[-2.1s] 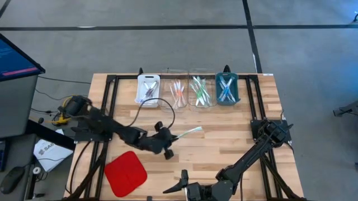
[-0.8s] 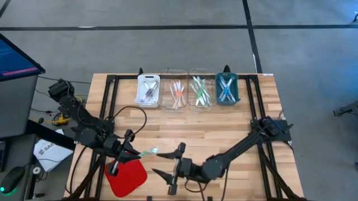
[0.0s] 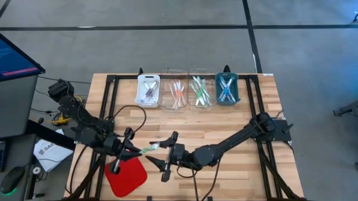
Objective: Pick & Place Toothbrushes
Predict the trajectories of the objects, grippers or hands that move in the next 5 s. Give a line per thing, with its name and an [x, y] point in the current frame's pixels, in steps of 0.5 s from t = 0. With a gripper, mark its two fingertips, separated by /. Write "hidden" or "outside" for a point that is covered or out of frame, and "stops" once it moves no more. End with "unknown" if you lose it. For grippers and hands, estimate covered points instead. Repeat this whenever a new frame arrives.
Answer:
green toothbrush in clear wrapper: [147, 150] [150, 146] [151, 145] [155, 139] [169, 106] [183, 72] [196, 65] [196, 68] [196, 80] [197, 90] [197, 92]
robot's left gripper: [142, 153]/[142, 154] [144, 150]/[144, 151] [145, 149]/[145, 150] [144, 147]/[141, 154] [137, 149]/[133, 157] [140, 153]/[136, 161] [142, 157]/[139, 164] [144, 155]/[142, 163] stops
robot's right gripper: [146, 155]/[149, 142] [145, 149]/[149, 137] [146, 147]/[147, 143] [146, 145]/[146, 145] [160, 124]/[160, 123] [180, 77]/[180, 77] [196, 69]/[196, 69] [197, 69]/[197, 69] [198, 81]/[198, 80] [197, 89]/[198, 88] [195, 86]/[198, 85]

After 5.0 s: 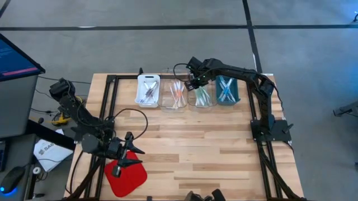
robot's left gripper: [144, 155]/[142, 162] [144, 155]/[142, 162] [144, 155]/[142, 162] [144, 156]/[142, 163] [144, 157]/[141, 164] [145, 156]/[142, 163] [146, 155]/[143, 162] [146, 155]/[143, 162] [145, 151]/[143, 159] [145, 134]/[143, 140] [144, 123]/[142, 129]
robot's right gripper: [195, 86]/[198, 85] [194, 85]/[199, 83] [183, 100]/[186, 94] [172, 136]/[173, 129] [181, 132]/[183, 125] [205, 127]/[205, 120] [220, 125]/[219, 118] [228, 119]/[227, 113] [225, 117]/[225, 112] stops

